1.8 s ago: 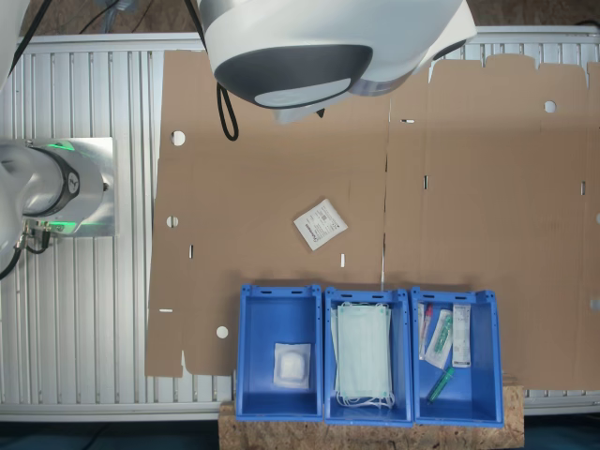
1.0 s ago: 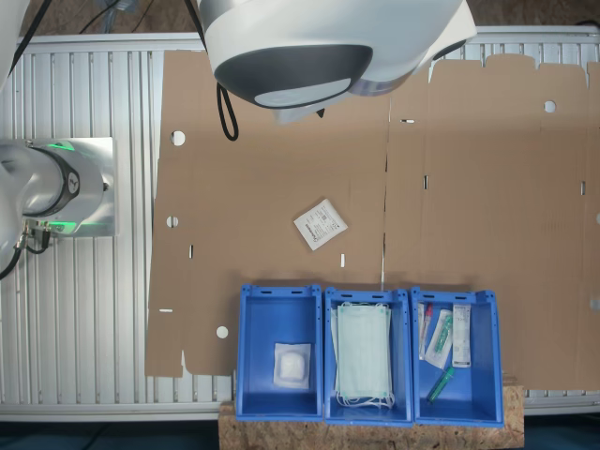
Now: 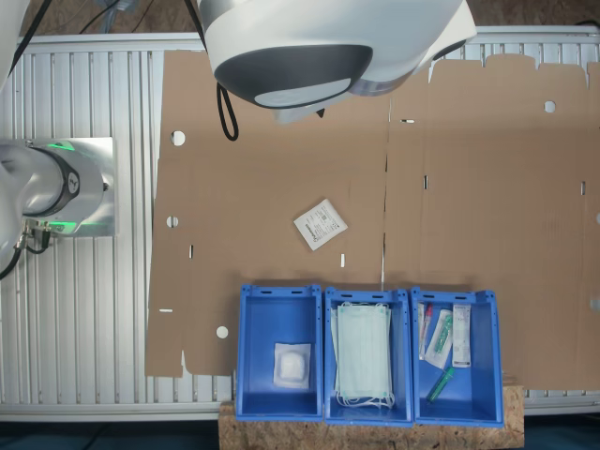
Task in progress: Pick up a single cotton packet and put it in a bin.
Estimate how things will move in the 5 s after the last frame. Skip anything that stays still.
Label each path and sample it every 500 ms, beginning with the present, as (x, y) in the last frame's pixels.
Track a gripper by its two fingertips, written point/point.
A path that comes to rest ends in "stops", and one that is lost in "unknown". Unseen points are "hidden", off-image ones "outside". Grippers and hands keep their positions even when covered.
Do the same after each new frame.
gripper: (380, 88)/(321, 113) (380, 88)/(321, 113) (380, 88)/(321, 113) (382, 100)/(322, 123) (378, 161)/(318, 175) (371, 204)/(313, 215) (362, 220)/(310, 230) (364, 218)/(314, 229) (368, 217)/(320, 228) (367, 213)/(322, 225) (362, 207)/(320, 220)

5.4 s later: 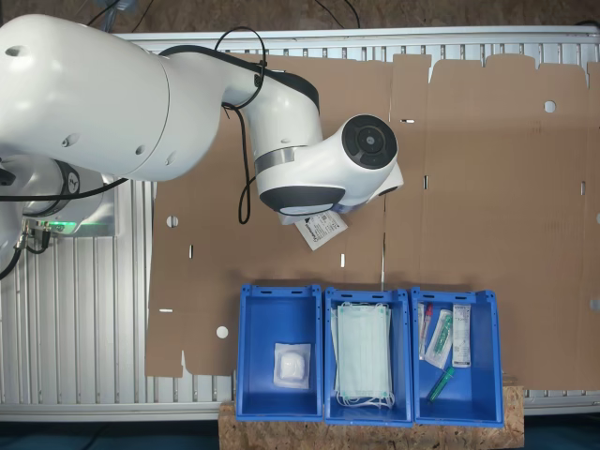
gripper: (347, 207)/(307, 220) (333, 207)/(294, 220) (335, 212)/(296, 225) (334, 222)/(295, 233) (339, 227)/(301, 238) (335, 226)/(298, 238) (338, 226)/(301, 238) stops

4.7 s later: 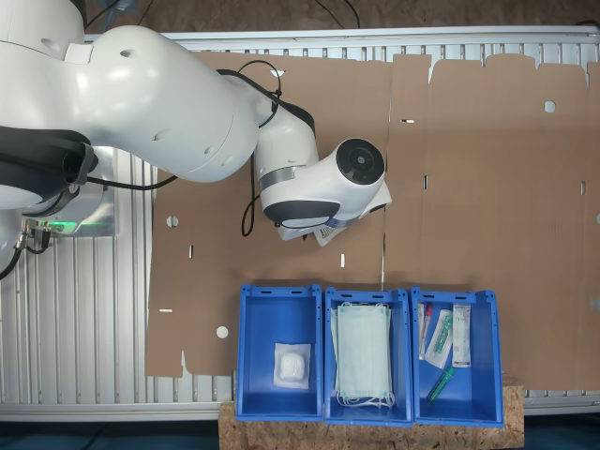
white printed cotton packet: (327, 220) (327, 220) (327, 220) (327, 220) (327, 220) (327, 220) (327, 219) (328, 216) (328, 216) (330, 215) (340, 212)
gripper: (341, 225)/(305, 237) (341, 225)/(305, 237) (341, 225)/(305, 237) (341, 225)/(305, 237) (341, 225)/(305, 237) (341, 225)/(305, 237) (340, 226)/(306, 237) (328, 230)/(318, 233) (325, 231)/(321, 232) (327, 230)/(323, 231) (339, 224)/(335, 225)

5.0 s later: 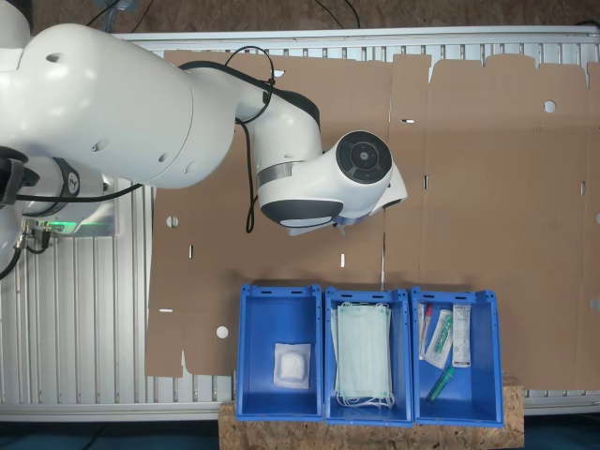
gripper: (340, 224)/(335, 225) (341, 217)/(336, 218) (340, 211)/(335, 212) (340, 208)/(334, 209) (321, 213)/(315, 214) (306, 252)/(300, 254) (294, 297)/(288, 299) (287, 324)/(281, 326) (286, 345)/(280, 348) (282, 355)/(276, 357) (279, 352)/(273, 354)

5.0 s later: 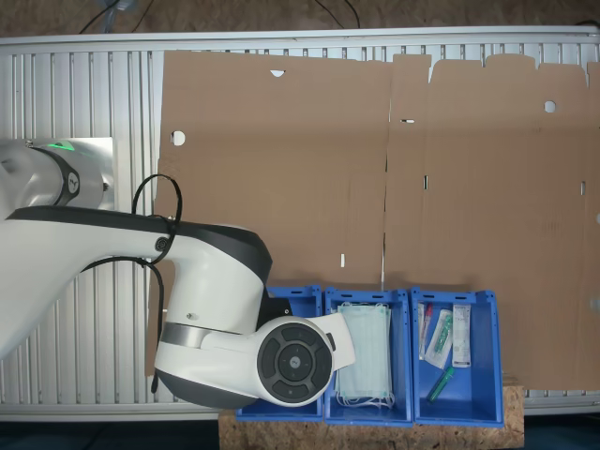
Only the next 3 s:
gripper: (279, 353)/(274, 355) (286, 356)/(280, 358) (290, 360)/(284, 362) (288, 363)/(282, 365) (287, 364)/(281, 366) (292, 363)/(276, 368) (307, 359)/(260, 372)

